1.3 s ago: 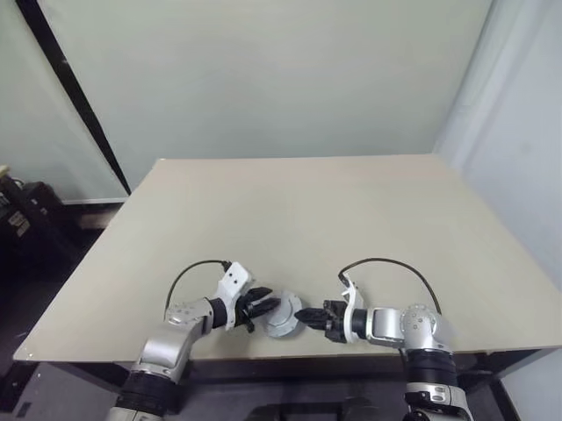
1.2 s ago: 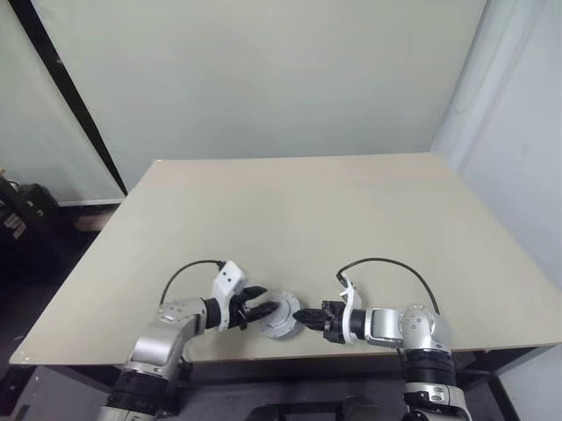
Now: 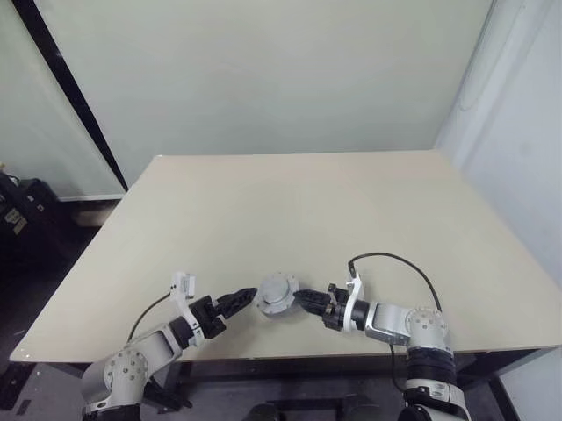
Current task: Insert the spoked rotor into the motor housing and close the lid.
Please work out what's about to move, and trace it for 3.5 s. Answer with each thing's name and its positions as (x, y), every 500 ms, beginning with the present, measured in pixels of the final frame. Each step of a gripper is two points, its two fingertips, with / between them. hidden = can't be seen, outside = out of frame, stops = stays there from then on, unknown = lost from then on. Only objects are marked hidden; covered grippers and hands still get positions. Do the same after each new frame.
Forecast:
round silver motor housing: (278, 294) (273, 286) (267, 281) (252, 276) (222, 268) (202, 270) (187, 279) (171, 288)
left gripper: (256, 290)/(257, 289) (259, 286)/(261, 280) (261, 280)/(265, 270) (252, 275)/(256, 264) (224, 270)/(229, 258) (206, 270)/(209, 257) (190, 275)/(192, 258) (175, 280)/(175, 259)
right gripper: (293, 293)/(297, 299) (289, 286)/(293, 293) (284, 281)/(288, 289) (286, 273)/(285, 285) (297, 260)/(281, 281) (295, 262)/(277, 290) (294, 265)/(277, 294) (294, 268)/(278, 297)

